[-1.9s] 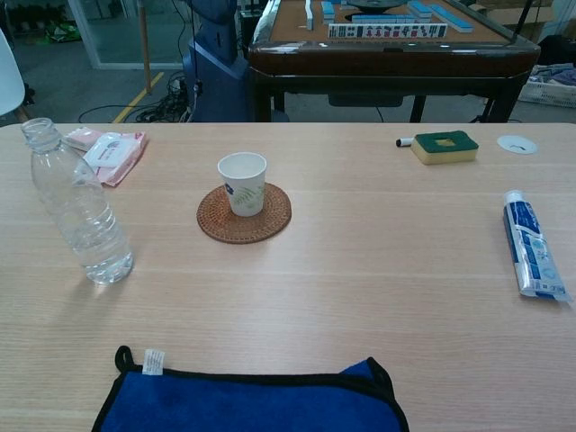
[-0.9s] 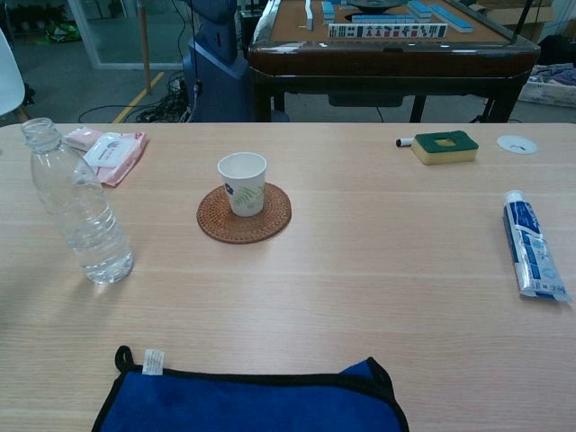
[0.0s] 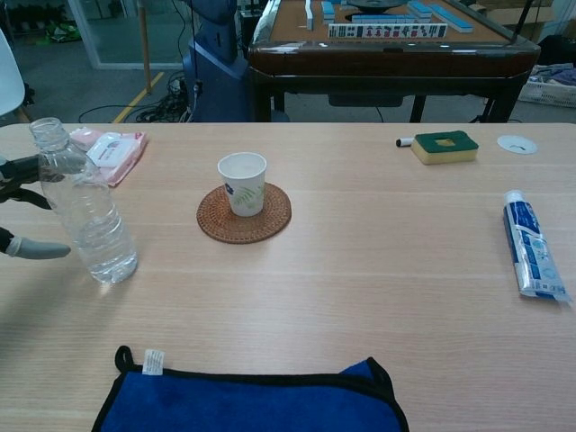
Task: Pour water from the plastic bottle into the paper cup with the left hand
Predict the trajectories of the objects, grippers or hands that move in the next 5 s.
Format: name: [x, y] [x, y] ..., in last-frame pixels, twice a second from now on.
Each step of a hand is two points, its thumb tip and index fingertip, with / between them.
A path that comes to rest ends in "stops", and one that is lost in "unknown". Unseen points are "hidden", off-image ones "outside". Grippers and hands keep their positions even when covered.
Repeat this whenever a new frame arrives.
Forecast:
clear plastic water bottle: [85, 204] [98, 204] [101, 203] [109, 205] [115, 212] [124, 198] [141, 169] [156, 167] [158, 172] [150, 168] [145, 164]
five-fingered robot hand: [70, 249]/[91, 165] [104, 239]/[109, 164] [119, 233]/[115, 164] [136, 237]/[132, 179] [150, 231]/[142, 200] [163, 218]/[146, 195] [177, 198]/[148, 166] [184, 198]/[166, 160] [180, 202]/[173, 163] [167, 197]/[164, 157] [158, 193]/[158, 152]

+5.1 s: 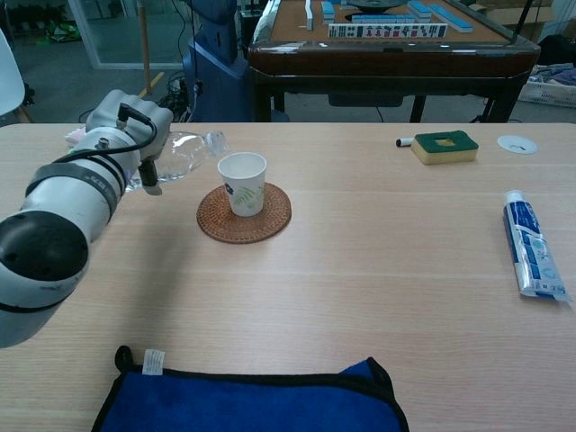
clear plastic water bottle: [145, 164] [140, 163] [142, 164] [147, 159] [150, 152] [151, 146] [149, 145] [149, 148] [150, 153] [155, 158] [154, 152]
five-fingered robot hand: [157, 193]/[159, 151] [154, 194]/[161, 152] [154, 196]/[166, 156] [157, 193]/[173, 152] [161, 185]/[179, 145] [162, 180]/[181, 139] [160, 179]/[180, 138] [161, 182]/[179, 141] [164, 185]/[177, 144] [174, 185]/[176, 145] [177, 177]/[165, 138]

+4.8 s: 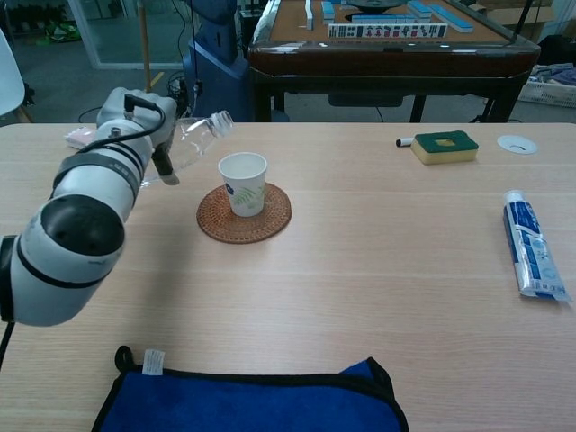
clear plastic water bottle: [157, 157] [148, 144] [132, 137] [115, 147] [112, 164] [115, 178] [117, 177] [116, 175] [110, 177] stops
five-fingered robot hand: [176, 183]/[170, 142] [178, 167]/[157, 132] [169, 155]/[144, 127] [154, 161]/[133, 139] [149, 177]/[131, 157] [149, 189]/[137, 169] [147, 189]/[141, 157] [135, 185]/[126, 139] [103, 181]/[92, 119] [44, 202]/[46, 122] outside

